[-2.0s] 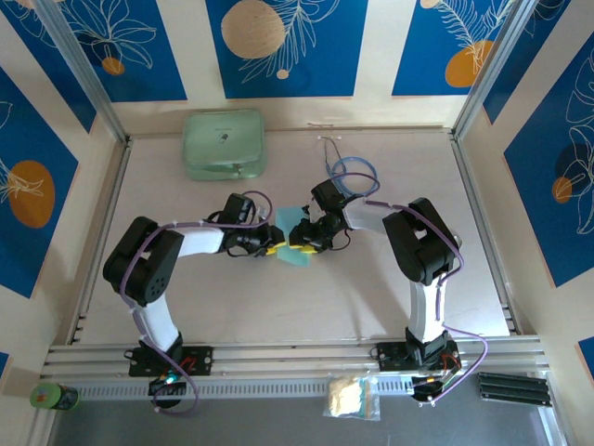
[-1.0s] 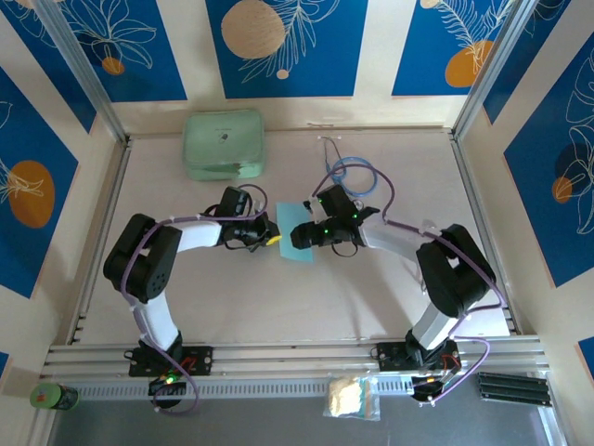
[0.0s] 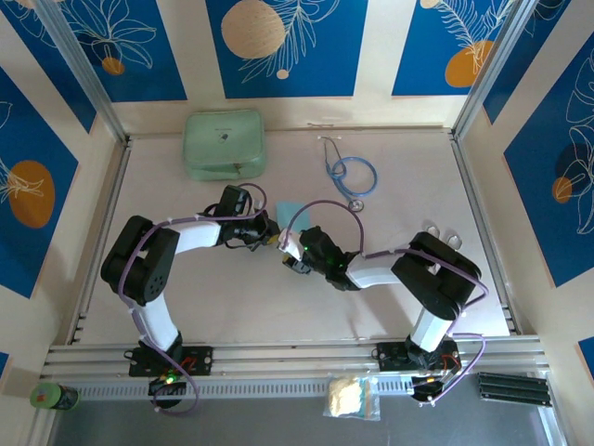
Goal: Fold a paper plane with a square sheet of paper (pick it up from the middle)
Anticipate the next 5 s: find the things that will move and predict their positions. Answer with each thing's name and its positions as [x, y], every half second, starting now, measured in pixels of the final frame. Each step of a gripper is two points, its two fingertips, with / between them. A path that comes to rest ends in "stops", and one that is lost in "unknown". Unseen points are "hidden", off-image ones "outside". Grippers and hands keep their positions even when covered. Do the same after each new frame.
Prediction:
light blue sheet of paper: [293, 232] [293, 232] [292, 238] [291, 247] stops
robot's left gripper: [282, 235]/[282, 235] [282, 236]/[282, 235] [267, 233]/[272, 229] [278, 231]/[282, 228] [283, 239]/[283, 239] [284, 239]/[284, 239] [285, 239]/[285, 239] [286, 238]/[286, 238] [286, 238]/[286, 238] [286, 238]/[286, 238] [282, 232]/[287, 230]
robot's right gripper: [289, 254]/[298, 238] [291, 251]/[297, 242] [293, 256]/[293, 255] [288, 268]/[288, 268] [289, 270]/[289, 269] [295, 265]/[295, 265] stops

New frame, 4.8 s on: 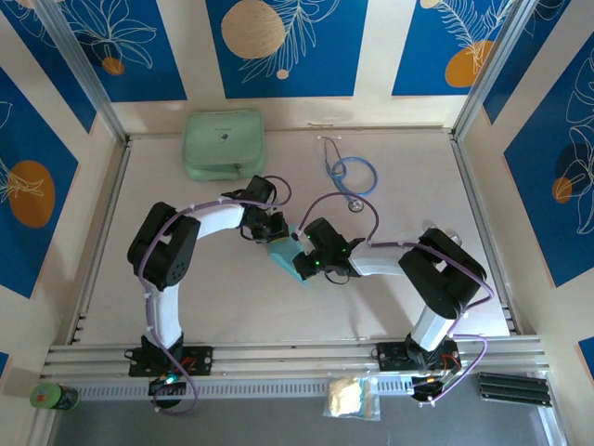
robot's left gripper: [284, 238]/[287, 237] [275, 249]/[280, 245] [287, 253]/[289, 251] [287, 257]/[289, 255] [287, 259]/[288, 258] [286, 258]/[288, 256] [285, 262]/[286, 261] stops

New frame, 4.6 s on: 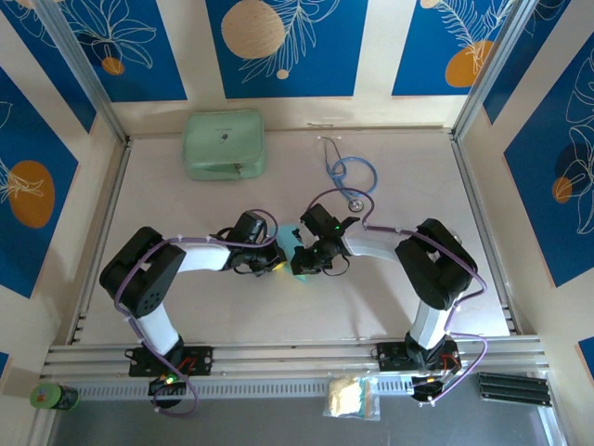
robot's left gripper: [285, 262]/[286, 262] [285, 262]/[286, 262] [285, 262]/[286, 262] [285, 262]/[286, 262] [285, 262]/[286, 262] [285, 262]/[286, 262] [285, 262]/[286, 262] [287, 261]/[288, 261] [289, 267]/[290, 267] [276, 256]/[276, 255] [265, 239]/[266, 238]
robot's right gripper: [295, 273]/[297, 272] [297, 274]/[298, 274] [297, 276]/[299, 276] [297, 278]/[300, 278] [300, 281]/[302, 281] [304, 285]/[306, 285] [298, 275]/[300, 275] [299, 278]/[299, 278] [299, 278]/[299, 278] [300, 278]/[300, 278] [301, 274]/[301, 273]

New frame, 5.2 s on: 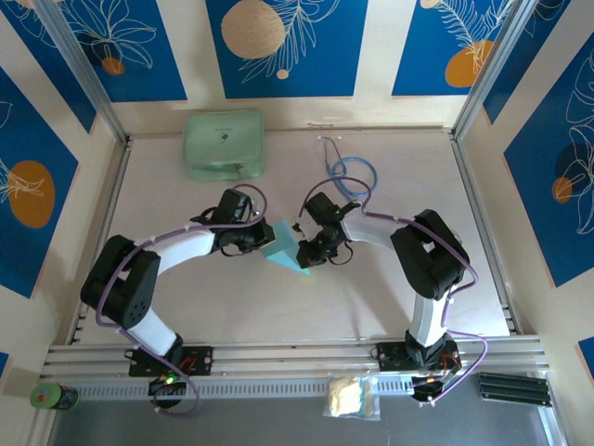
robot's left gripper: [274, 239]/[275, 239] [286, 251]/[287, 250] [285, 258]/[286, 258] [285, 259]/[285, 259] [285, 260]/[285, 259] [284, 259]/[286, 258] [268, 259]/[276, 254] [266, 260]/[273, 254] [267, 260]/[272, 254] [271, 253]/[275, 250] [271, 249]/[272, 248]
robot's right gripper: [302, 267]/[302, 267] [298, 263]/[299, 263] [299, 263]/[299, 263] [295, 263]/[296, 263] [301, 271]/[301, 271] [313, 278]/[313, 277] [299, 251]/[304, 251] [297, 249]/[301, 249] [300, 252]/[304, 252] stops

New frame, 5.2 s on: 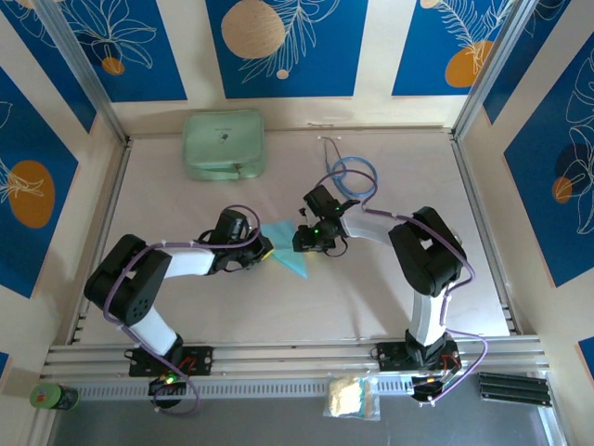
robot's left gripper: [272, 248]/[272, 248] [272, 243]/[272, 242] [272, 243]/[272, 242] [272, 242]/[273, 241] [273, 242]/[273, 241] [274, 240]/[274, 239] [275, 237]/[275, 236] [274, 240]/[276, 236] [260, 242]/[264, 236] [265, 252]/[268, 249] [267, 253]/[271, 249]
robot's right gripper: [299, 248]/[307, 248] [294, 251]/[305, 245] [287, 258]/[297, 249] [289, 253]/[300, 244] [289, 262]/[297, 255] [288, 264]/[298, 256] [287, 261]/[297, 253] [295, 256]/[299, 253] [296, 258]/[298, 257] stops

